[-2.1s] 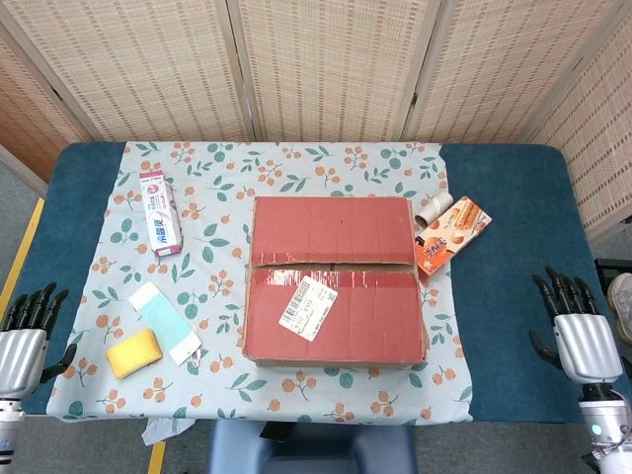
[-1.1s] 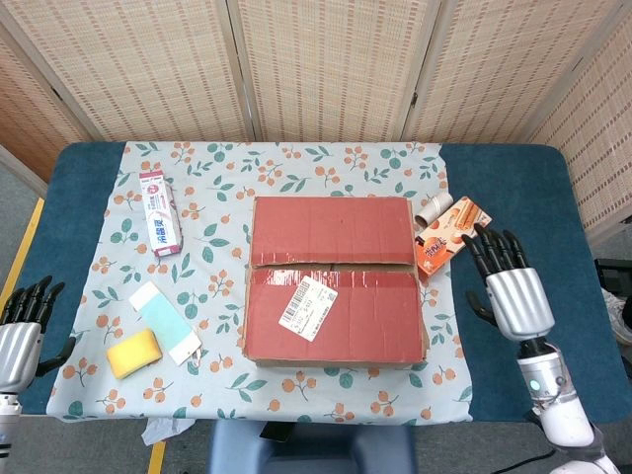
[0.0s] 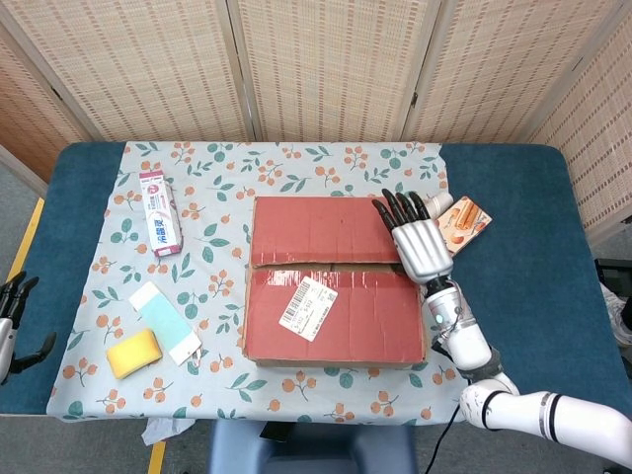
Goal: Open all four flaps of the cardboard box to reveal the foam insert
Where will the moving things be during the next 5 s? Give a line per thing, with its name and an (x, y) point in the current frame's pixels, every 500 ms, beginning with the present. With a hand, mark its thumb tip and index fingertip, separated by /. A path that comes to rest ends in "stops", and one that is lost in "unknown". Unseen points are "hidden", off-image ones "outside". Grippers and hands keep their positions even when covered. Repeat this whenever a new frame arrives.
red and brown cardboard box: (334, 280) (334, 279) (334, 267) (334, 263) (334, 277) (334, 277) (334, 277) (334, 277) (334, 277) (334, 285) (335, 295)
left robot hand: (53, 334)/(38, 279) (44, 331)/(26, 276) (32, 324)/(8, 271) (27, 322)/(1, 269) (27, 321)/(0, 268) (28, 320)/(0, 268) (27, 319)/(0, 267) (28, 318)/(1, 267) (30, 318)/(3, 267) (34, 318)/(9, 267) (39, 319)/(16, 268)
right robot hand: (393, 265)/(373, 201) (381, 211)/(370, 154) (380, 169)/(373, 110) (385, 159)/(379, 101) (383, 207)/(373, 153) (404, 254)/(394, 206) (405, 275)/(389, 232) (404, 290)/(383, 248) (411, 309)/(383, 262) (436, 362)/(402, 300) (466, 424)/(427, 349)

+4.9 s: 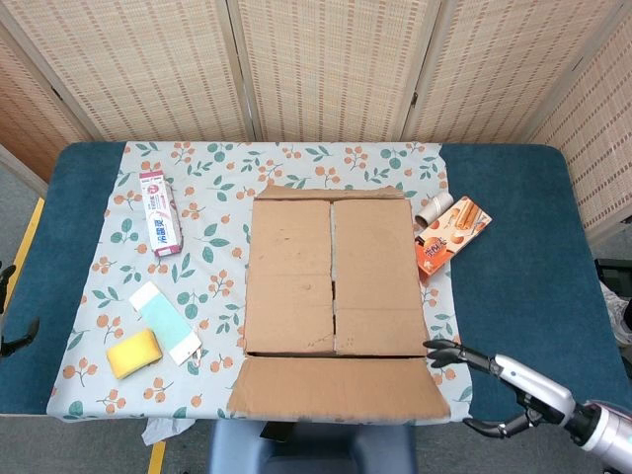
red and brown cardboard box: (335, 294) (335, 298) (335, 298) (335, 298) (335, 298) (335, 298) (335, 298) (335, 298) (337, 298) (339, 298) (355, 296)
left robot hand: (38, 319)/(15, 268) (43, 320)/(23, 268) (26, 316)/(16, 271) (15, 316)/(3, 272) (9, 316)/(0, 274) (5, 315)/(0, 275) (2, 315)/(0, 275) (2, 315)/(0, 275) (4, 313)/(0, 273) (23, 310)/(11, 265) (38, 305)/(29, 261)
right robot hand: (464, 421)/(425, 344) (474, 439)/(438, 371) (425, 341)/(406, 318) (345, 323)/(351, 300) (320, 314)/(334, 294) (318, 310)/(333, 291) (319, 310)/(334, 288) (330, 307)/(341, 281) (347, 294)/(342, 254) (415, 278)/(411, 271) (474, 298)/(492, 273)

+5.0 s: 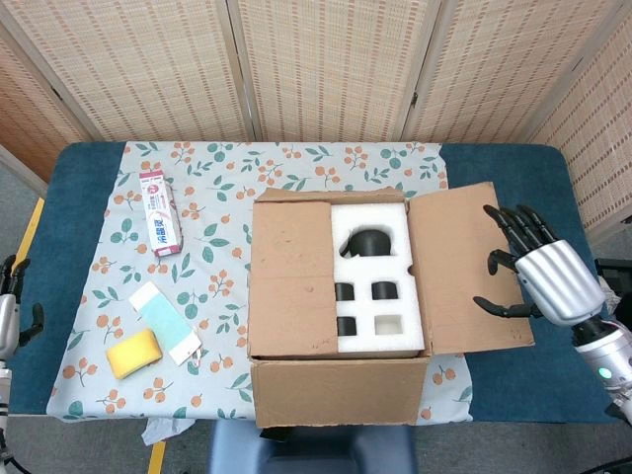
red and brown cardboard box: (355, 296) (345, 298) stops
left robot hand: (38, 305)/(29, 261) (82, 289)/(85, 248) (176, 279)/(199, 261) (257, 285)/(281, 277) (307, 285)/(327, 278) (324, 280)/(341, 274) (321, 279)/(338, 270) (314, 274)/(332, 262) (302, 257)/(323, 244) (278, 248)/(300, 228) (248, 232)/(266, 209)
right robot hand: (474, 298)/(492, 273) (509, 321)/(521, 288) (547, 344)/(556, 310) (585, 355)/(601, 320) outside outside outside outside outside outside outside

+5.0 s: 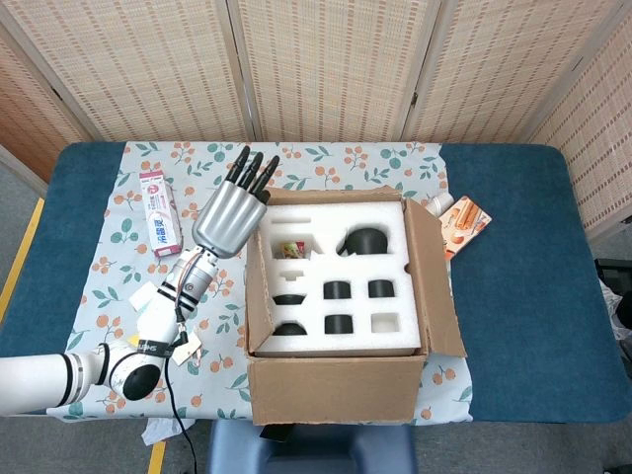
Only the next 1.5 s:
left robot hand: (248, 232)/(266, 209) (221, 228)/(239, 200) (168, 233)/(183, 194) (114, 268)/(121, 221)
right robot hand: outside (608, 340)/(628, 299) (602, 338)/(622, 294) (579, 328)/(595, 280)

